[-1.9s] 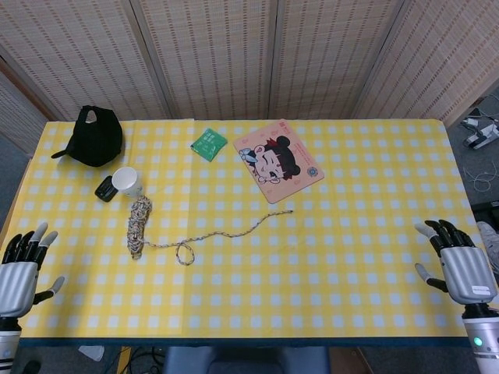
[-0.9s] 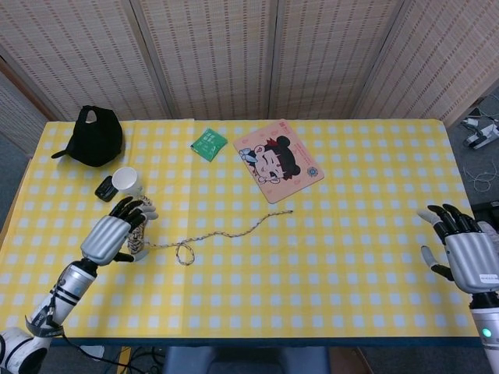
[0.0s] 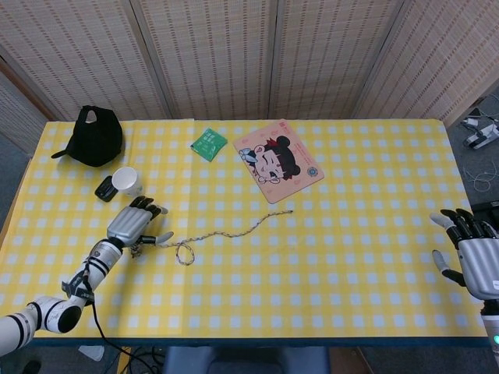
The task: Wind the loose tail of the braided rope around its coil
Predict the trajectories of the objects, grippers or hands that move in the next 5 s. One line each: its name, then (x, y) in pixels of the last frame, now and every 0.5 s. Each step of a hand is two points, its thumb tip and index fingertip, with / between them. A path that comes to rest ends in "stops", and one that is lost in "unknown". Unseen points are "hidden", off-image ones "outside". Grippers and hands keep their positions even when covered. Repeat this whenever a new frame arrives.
braided rope coil: (164, 231) (167, 233) (161, 221) (161, 221) (161, 221) (161, 221) (161, 220) (160, 219) (157, 218) (165, 220) (174, 224)
left robot hand: (172, 233)/(167, 211) (155, 228)/(144, 210) (137, 229)/(122, 213) (137, 232)/(126, 205) (139, 232)/(125, 210) (136, 233)/(121, 213) (136, 233)/(120, 215) (137, 230)/(122, 215) (135, 229)/(123, 216) (149, 233)/(137, 218) (166, 238)/(153, 221)
right robot hand: (434, 251)/(430, 216) (434, 252)/(430, 217) (432, 252)/(429, 217) (435, 254)/(431, 218) (438, 254)/(434, 219) (438, 255)/(433, 220) (438, 255)/(434, 220) (440, 255)/(436, 220) (441, 255)/(437, 220) (418, 248)/(412, 221) (383, 239)/(374, 220)

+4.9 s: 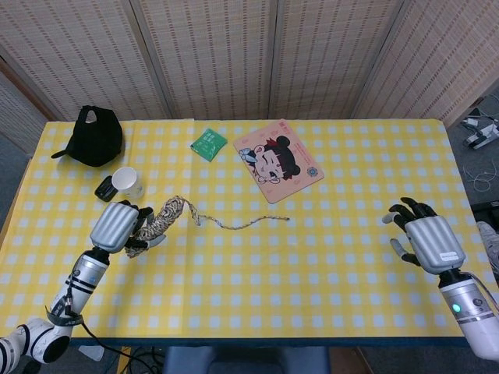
braided rope coil: (173, 223) (178, 228) (181, 230) (178, 231) (178, 233) (176, 234) (175, 234) (173, 234) (170, 231) (161, 216) (147, 193)
left robot hand: (165, 237)/(151, 221) (174, 243)/(161, 226) (177, 247)/(165, 228) (174, 248)/(161, 230) (174, 248)/(161, 231) (173, 249)/(160, 231) (171, 250)/(158, 232) (170, 250)/(157, 232) (167, 246)/(153, 229) (155, 228)/(140, 213) (140, 198)/(122, 186)
right robot hand: (392, 240)/(384, 221) (325, 230)/(315, 215) (286, 224)/(276, 213) (262, 223)/(255, 215) (256, 222)/(251, 214) (256, 221)/(251, 216) (256, 221)/(253, 218) (256, 220)/(253, 218) (257, 219)/(254, 216) (262, 216)/(259, 213) (280, 222)/(277, 218)

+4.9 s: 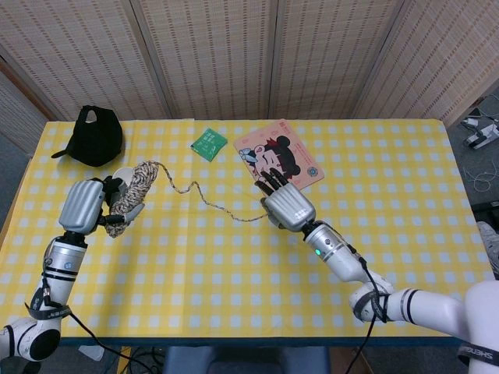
braided rope coil: (148, 196) (143, 182) (143, 178) (158, 189) (180, 205) (196, 230) (209, 243) (203, 232) (184, 207) (162, 181) (154, 176)
left robot hand: (143, 205)/(125, 192) (131, 180)/(114, 169) (125, 173)/(108, 164) (146, 184)/(130, 175) (182, 205)/(167, 193) (204, 233)/(191, 217) (212, 252)/(200, 233) (202, 241)/(188, 221) (181, 216)/(168, 198) (155, 188)/(142, 172) (149, 180)/(134, 165)
right robot hand: (269, 216)/(266, 212) (310, 240)/(306, 235) (330, 246)/(327, 241) (288, 248)/(284, 243) (226, 240)/(222, 234) (205, 213)/(201, 206) (214, 195)/(211, 190) (233, 198)/(231, 193) (247, 213)/(245, 208) (253, 232)/(251, 227) (246, 240)/(242, 235)

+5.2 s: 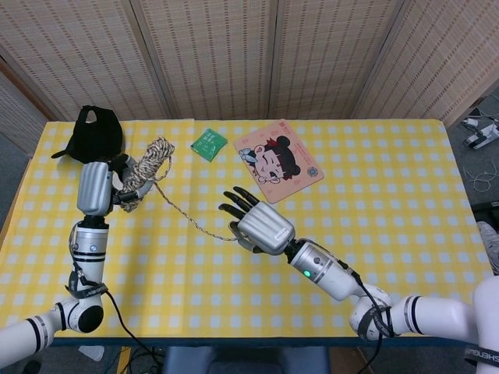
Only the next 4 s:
braided rope coil: (154, 178) (171, 197) (184, 213) (199, 230) (197, 225) (187, 213) (175, 203) (160, 198) (143, 195)
left robot hand: (151, 182)/(136, 168) (173, 204)/(160, 188) (185, 224)/(175, 205) (196, 245)/(188, 224) (193, 243)/(184, 219) (184, 232)/(172, 206) (173, 220)/(160, 196) (159, 212)/(144, 190) (145, 206)/(129, 187)
right robot hand: (239, 241)/(236, 235) (205, 226)/(201, 221) (193, 206)/(190, 200) (199, 194)/(196, 189) (220, 193)/(219, 188) (237, 205)/(236, 200) (249, 217)/(244, 207) (293, 222)/(282, 191) (362, 242)/(356, 196)

